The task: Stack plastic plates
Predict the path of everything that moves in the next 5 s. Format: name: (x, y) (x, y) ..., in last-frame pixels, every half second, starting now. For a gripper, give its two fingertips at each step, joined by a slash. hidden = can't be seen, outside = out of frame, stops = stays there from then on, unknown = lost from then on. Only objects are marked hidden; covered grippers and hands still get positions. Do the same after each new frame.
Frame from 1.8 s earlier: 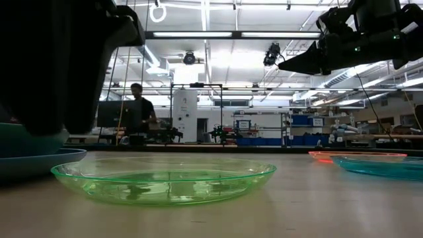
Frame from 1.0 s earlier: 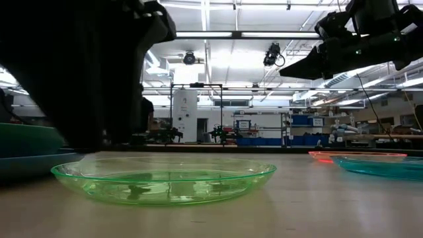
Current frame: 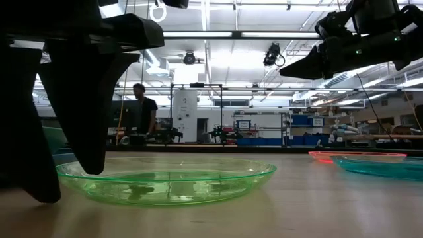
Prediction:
translucent green plate: (165, 180) (172, 153) (180, 127) (174, 83) (148, 55) (34, 59) hidden hidden hidden (5, 116) hidden
robot's left gripper: (89, 176)/(43, 205) (73, 190)/(63, 196) (114, 151)/(112, 152) (144, 68)/(144, 68) (152, 16)/(152, 15) outside outside outside outside outside outside

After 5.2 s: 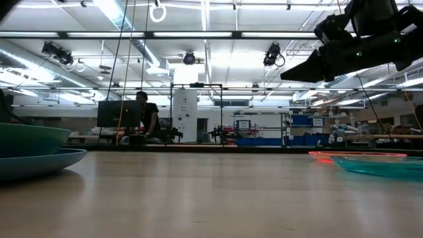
translucent orange plate: (358, 157) (358, 157) (358, 157) (358, 157) (358, 157) (358, 157) (358, 157) (354, 157) (345, 157) (336, 157) (332, 157)
robot's left gripper: outside (184, 82)/(182, 80) (253, 110)/(249, 114) (284, 116)/(280, 123) (304, 103)/(304, 109) (282, 125)/(282, 128) (265, 142)/(261, 147) (232, 154)/(226, 159) (259, 137)/(256, 144) (300, 135)/(296, 144) (304, 146)/(300, 155)
robot's right gripper: (281, 77)/(281, 78) (291, 94)/(289, 96) (323, 121)/(324, 123) (341, 133)/(344, 134) (353, 135)/(359, 134) (349, 137)/(356, 137) (341, 144)/(347, 144) (342, 159)/(346, 160) (304, 134)/(307, 138) (305, 110)/(309, 114) (306, 104)/(310, 109)

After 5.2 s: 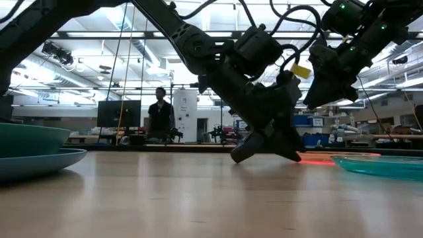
translucent orange plate: (332, 157) (325, 145) (277, 127) (229, 108) (152, 81) (56, 38) (3, 46) (3, 76) (5, 95) hidden hidden
robot's left gripper: (305, 153)/(301, 162) (305, 159)/(304, 159) (296, 135)/(296, 136) (247, 106)/(247, 106) (161, 41)/(161, 41) outside outside outside outside (28, 47)/(32, 33) (217, 48)/(221, 31)
robot's right gripper: (305, 103)/(309, 108) (302, 101)/(307, 106) (286, 67)/(288, 72) (277, 59)/(278, 65) (259, 71)/(259, 75) (253, 73)/(253, 76) (254, 74)/(254, 77) (254, 75)/(254, 77) (254, 75)/(254, 78) (255, 78)/(255, 81) (276, 112)/(276, 115)

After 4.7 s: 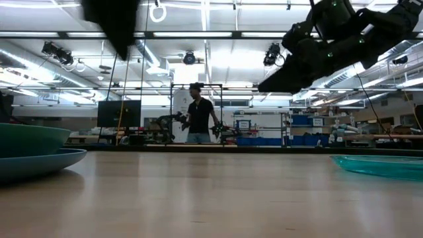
translucent teal plate: (391, 167) (391, 167) (391, 167) (391, 167) (394, 167) (401, 166) (405, 166) stops
robot's left gripper: (125, 59)/(131, 45) (247, 38)/(249, 23) (281, 40)/(275, 38) (319, 105)/(307, 116) (353, 145)/(340, 163) (370, 151)/(361, 168) (384, 140)/(379, 155) (385, 136)/(380, 152) (397, 132)/(391, 149) (393, 135)/(384, 152) (390, 144)/(381, 161)
robot's right gripper: (259, 87)/(259, 90) (295, 127)/(294, 131) (327, 138)/(328, 142) (334, 118)/(338, 123) (337, 110)/(341, 115) (336, 111)/(340, 115) (356, 107)/(360, 114) (386, 116)/(389, 122) (416, 133)/(418, 138) (422, 141)/outside (408, 138)/(410, 144)

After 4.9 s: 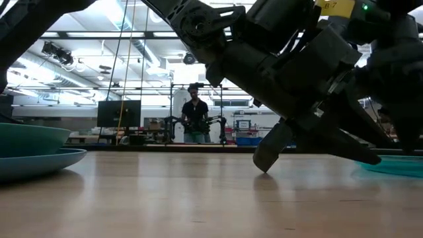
translucent teal plate: (405, 166) (405, 166) (405, 166) (405, 166) (404, 166) (388, 166) (375, 166) (375, 166) (375, 166) (370, 168) (365, 168)
robot's left gripper: (390, 145)/(380, 162) (372, 96)/(367, 106) (321, 103)/(316, 106) (274, 111)/(268, 112) (232, 110)/(224, 110) (211, 71)/(203, 70) (218, 33)/(213, 32) (253, 57)/(251, 57) (277, 81)/(279, 80) (293, 114)/(300, 111) (295, 123)/(300, 122)
robot's right gripper: (409, 145)/(411, 151) (395, 100)/(397, 106) (419, 115)/(422, 120) outside outside (323, 138)/(323, 145) (343, 109)/(342, 113) (366, 111)/(366, 117) (408, 145)/(410, 151) (384, 159)/(388, 165) (362, 158)/(364, 163)

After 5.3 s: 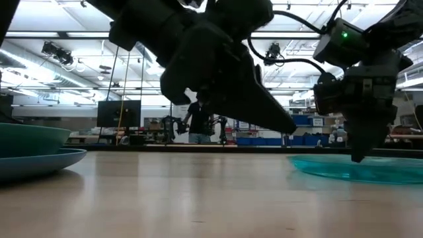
translucent teal plate: (363, 169) (355, 157) (350, 134) (347, 115) (346, 116) (336, 114) (313, 106) (206, 76) (136, 67) (78, 63) (20, 59)
robot's left gripper: (294, 123)/(295, 128) (307, 101)/(306, 108) (286, 110)/(266, 124) (295, 102)/(278, 116) (290, 107)/(284, 112) (290, 106)/(285, 111) (276, 96)/(272, 99) (195, 59)/(192, 60) (104, 29)/(103, 26) outside outside
robot's right gripper: (353, 159)/(354, 161) (341, 147)/(341, 147) (342, 141)/(342, 141) (333, 128)/(333, 128) (331, 122)/(331, 125) (318, 94)/(321, 114) (292, 107)/(297, 123) (270, 95)/(271, 108) (256, 79)/(254, 89) (245, 101)/(243, 106) (241, 103)/(239, 107)

